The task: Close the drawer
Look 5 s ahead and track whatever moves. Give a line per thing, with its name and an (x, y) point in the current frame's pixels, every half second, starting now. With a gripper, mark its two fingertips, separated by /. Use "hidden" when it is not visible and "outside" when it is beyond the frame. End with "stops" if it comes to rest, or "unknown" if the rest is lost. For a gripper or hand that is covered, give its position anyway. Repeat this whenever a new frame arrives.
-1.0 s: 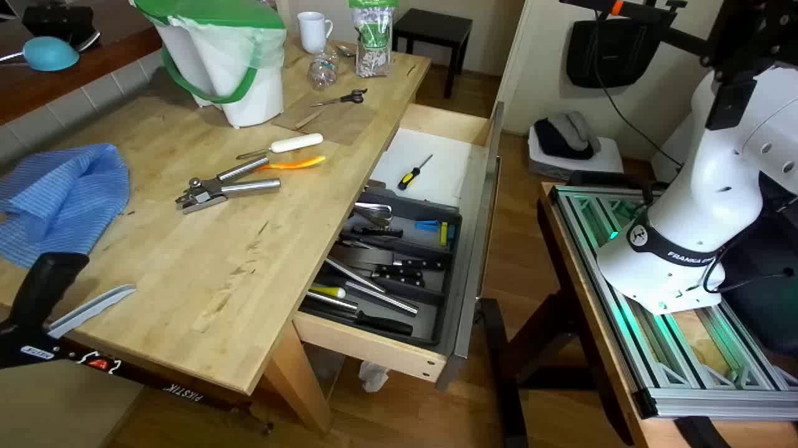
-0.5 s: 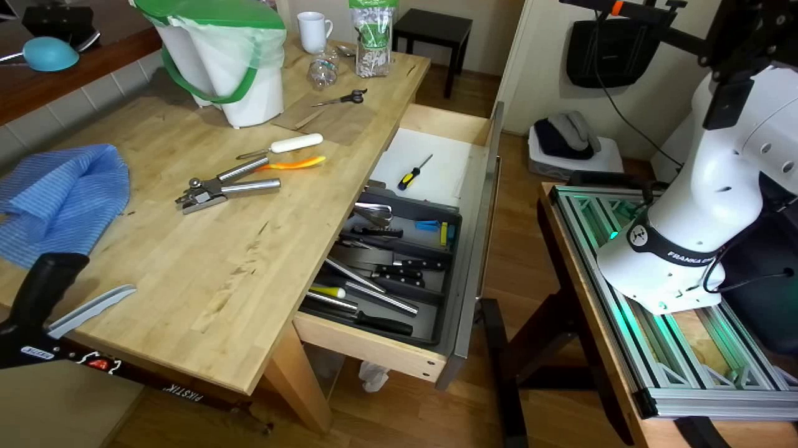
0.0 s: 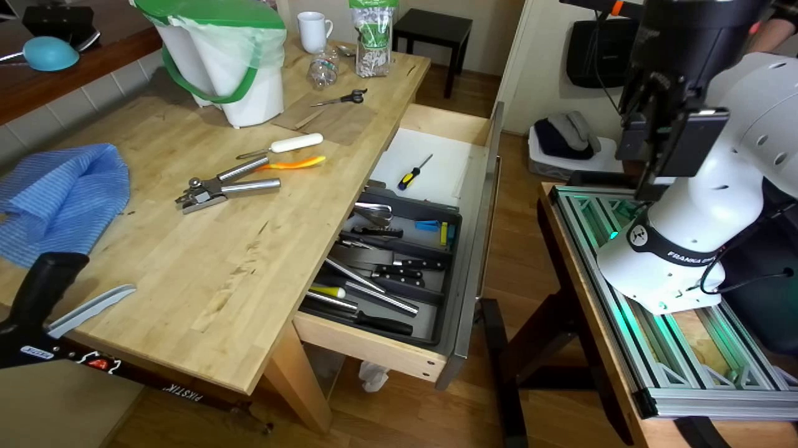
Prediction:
wooden cutlery drawer: (410, 240) (410, 240) (410, 240) (410, 240) (410, 240) (410, 240) (410, 240) (410, 240) (403, 237) (393, 234) (384, 232)
gripper: (623, 157)/(643, 196) (600, 156)/(601, 168) (586, 154)/(586, 155) (541, 165)/(541, 165) (541, 193)/(541, 193) (537, 192)/(537, 192) (521, 212)/(521, 213) (496, 214)/(496, 215) (485, 211)/(485, 211) (463, 197)/(463, 197) (456, 186)/(456, 186)

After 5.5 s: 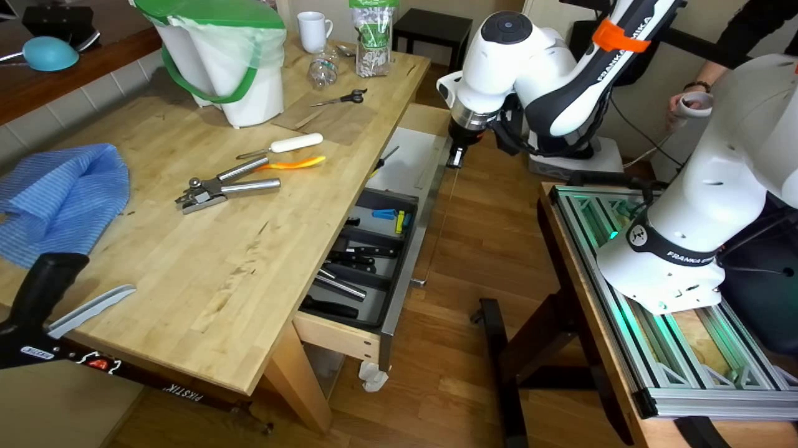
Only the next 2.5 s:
wooden cutlery drawer: (375, 229) (367, 226) (358, 222) (350, 218) (344, 210) (343, 208)
gripper: (450, 166)/(450, 167) (447, 162)/(447, 162) (435, 165)/(435, 166) (408, 153)/(408, 154) (419, 188)/(419, 188) (439, 176)/(437, 184)

